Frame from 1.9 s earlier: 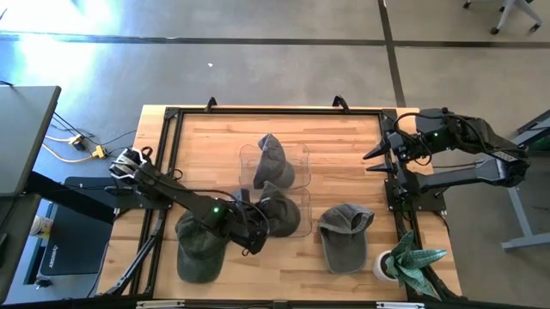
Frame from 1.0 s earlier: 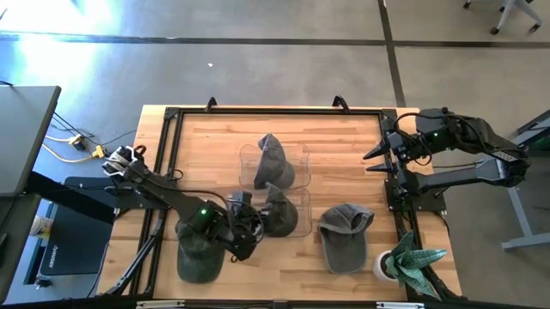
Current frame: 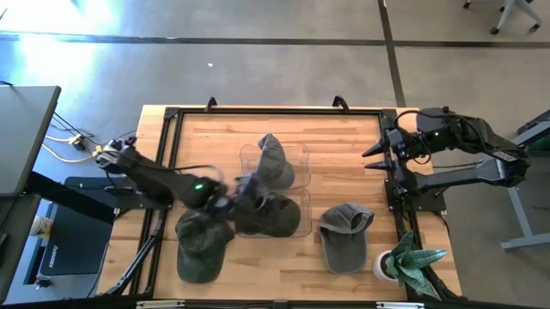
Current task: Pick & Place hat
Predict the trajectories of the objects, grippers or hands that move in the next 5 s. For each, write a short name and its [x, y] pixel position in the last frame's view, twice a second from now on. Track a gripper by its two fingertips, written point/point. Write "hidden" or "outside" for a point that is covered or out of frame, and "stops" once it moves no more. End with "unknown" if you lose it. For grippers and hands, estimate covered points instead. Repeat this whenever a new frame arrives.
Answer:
robot's left gripper: [277, 199]/[289, 201] [262, 207]/[269, 211] [228, 221]/[241, 233] [247, 217]/[256, 229] [277, 214]/[280, 216] [281, 206]/[281, 206] [271, 206]/[271, 206] [278, 206]/[278, 206] [274, 209]/[274, 209] [269, 216]/[271, 218] [267, 221]/[278, 228]
robot's right gripper: [364, 168]/[362, 158] [361, 168]/[358, 159] [360, 168]/[358, 159] [355, 159]/[354, 150] [354, 155]/[354, 146] stops

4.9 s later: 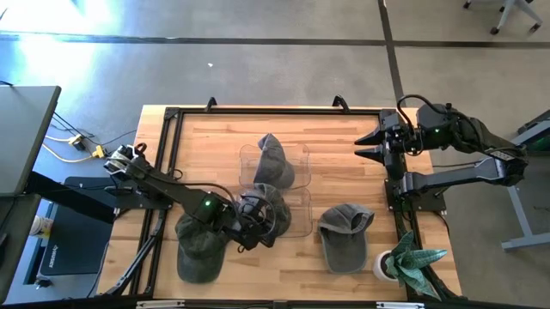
gray baseball cap: [345, 237] [345, 237] [345, 237] [345, 237] [345, 237] [346, 237] [348, 234] [343, 216] [348, 211] [354, 205] [356, 203]
robot's left gripper: [266, 220]/[277, 227] [254, 213]/[265, 221] [279, 189]/[287, 197] [287, 187]/[292, 195] [282, 196]/[285, 205] [287, 188]/[291, 197] [290, 184]/[294, 193] [290, 181]/[295, 190] stops
robot's right gripper: [354, 154]/[354, 145] [355, 156]/[354, 148] [359, 182]/[356, 174] [351, 208]/[349, 195] [351, 242]/[348, 229] [344, 226]/[343, 219] [348, 218]/[348, 217] [350, 192]/[351, 191] [371, 167]/[372, 167] [374, 193]/[381, 192] [346, 180]/[351, 173]

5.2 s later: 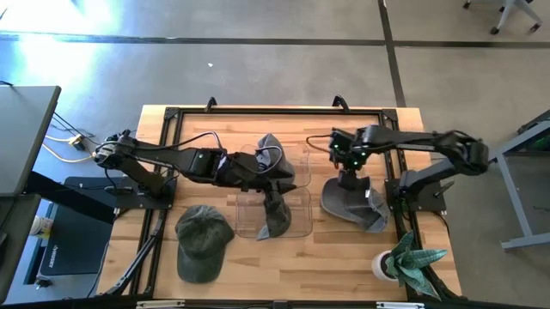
gray baseball cap: [356, 203] [356, 203] [353, 199] [349, 180] [356, 158] [355, 138] [347, 130] [339, 138] [337, 137] [335, 132] [335, 128]
robot's left gripper: [293, 176]/[297, 186] [293, 173]/[297, 182] [293, 172]/[298, 181] [300, 162]/[305, 171] [317, 132]/[322, 141] [328, 113]/[338, 131] [332, 97]/[346, 114] [337, 109]/[342, 117] [340, 117]/[341, 118] [334, 107]/[334, 107] [321, 94]/[321, 94]
robot's right gripper: [341, 179]/[344, 170] [338, 181]/[339, 173] [336, 180]/[336, 179] [354, 152]/[354, 152] [376, 125]/[376, 125] [383, 104]/[383, 103] [369, 101]/[370, 101] [359, 115]/[359, 115] [365, 124]/[368, 118] [385, 138]/[386, 132] [351, 144]/[351, 144]

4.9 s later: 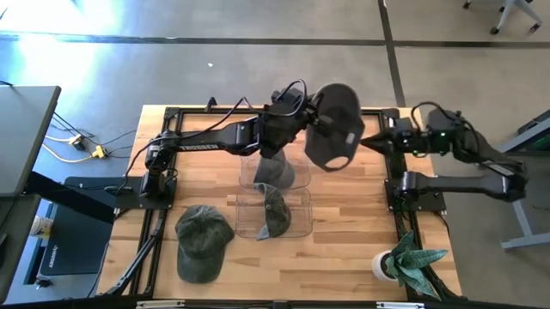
gray baseball cap: [334, 127] [340, 131] [345, 134] [344, 136] [347, 144] [359, 156] [357, 156] [357, 156] [364, 153] [365, 143] [359, 145]
robot's left gripper: [323, 94]/[323, 94] [324, 95]/[324, 95] [337, 111]/[337, 111] [328, 106]/[328, 106] [333, 117]/[333, 117] [344, 148]/[344, 148] [332, 131]/[332, 131] [333, 134]/[333, 134] [335, 140]/[335, 140] [335, 137]/[335, 137] [330, 136]/[330, 136]
robot's right gripper: [359, 145]/[359, 144] [331, 140]/[331, 140] [331, 133]/[331, 133] [336, 151]/[336, 151] [330, 148]/[330, 148] [339, 138]/[339, 138] [331, 161]/[331, 161] [342, 180]/[342, 180] [364, 181]/[362, 172] [373, 180]/[369, 169] [348, 204]/[344, 193]

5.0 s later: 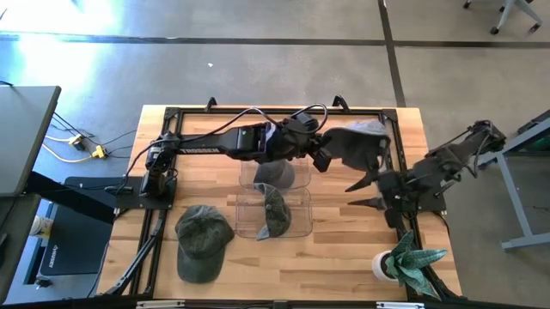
gray baseball cap: [358, 145] [358, 164] [355, 175] [358, 180] [361, 187] [356, 191] [348, 198] [349, 194] stops
robot's left gripper: [330, 136]/[330, 136] [332, 150]/[332, 150] [333, 158]/[333, 158] [334, 160]/[335, 161] [333, 154]/[338, 164] [338, 157]/[341, 171] [338, 159]/[341, 173] [337, 161]/[340, 174] [335, 163]/[338, 176] [328, 168]/[333, 180] [325, 170]/[329, 183]
robot's right gripper: [348, 204]/[345, 193] [377, 149]/[378, 136] [350, 164]/[353, 152] [350, 159]/[351, 158] [368, 159]/[368, 159] [363, 169]/[363, 169] [355, 177]/[356, 177] [363, 166]/[367, 166] [378, 151]/[382, 149] [367, 157]/[371, 153] [365, 190]/[365, 183]

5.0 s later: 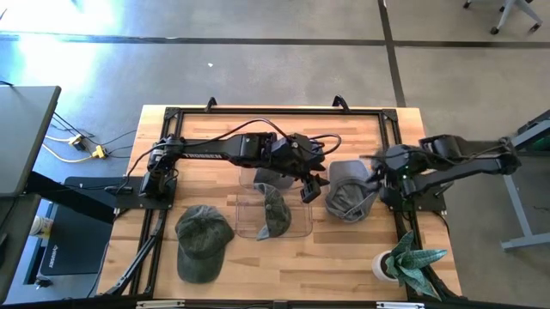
gray baseball cap: [351, 191] [351, 191] [351, 191] [351, 187] [353, 182] [354, 177] [356, 177] [355, 175] [354, 175] [354, 177] [347, 185]
robot's left gripper: [325, 170]/[329, 183] [325, 173]/[329, 185] [320, 174]/[324, 186] [319, 174]/[323, 186] [320, 176]/[324, 188] [319, 177]/[323, 188] [302, 175]/[307, 187] [303, 175]/[308, 186] [302, 177]/[306, 189] [305, 177]/[309, 189] [324, 176]/[323, 191]
robot's right gripper: [365, 190]/[365, 183] [354, 215]/[349, 204] [350, 215]/[348, 212] [356, 204]/[356, 203] [355, 171]/[355, 170] [357, 157]/[363, 153] [355, 194]/[358, 190] [352, 191]/[356, 187] [355, 201]/[359, 191] [353, 198]/[353, 197] [349, 209]/[349, 209]

